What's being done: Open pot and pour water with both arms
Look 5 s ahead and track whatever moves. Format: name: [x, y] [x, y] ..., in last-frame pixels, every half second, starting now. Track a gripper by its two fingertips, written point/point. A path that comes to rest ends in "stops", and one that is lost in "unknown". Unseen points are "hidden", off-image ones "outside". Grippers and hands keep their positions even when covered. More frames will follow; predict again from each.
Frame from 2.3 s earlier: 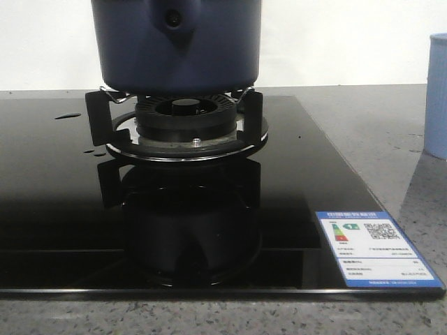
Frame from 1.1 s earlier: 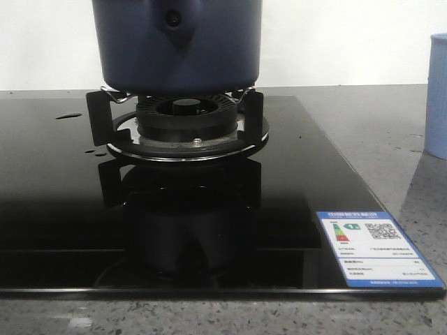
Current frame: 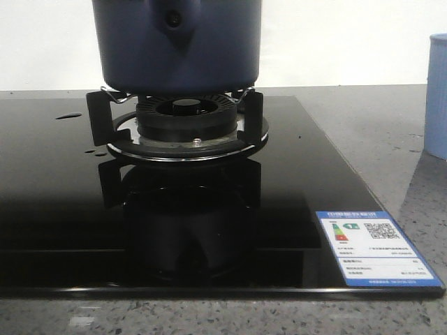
light blue cup: [437, 98] [437, 98] [437, 98] [437, 98] [437, 98] [434, 97] [433, 97] [422, 51] hidden hidden hidden
right gripper: outside outside outside outside outside [420, 68]/[437, 65] [413, 90]/[433, 83] outside outside outside outside

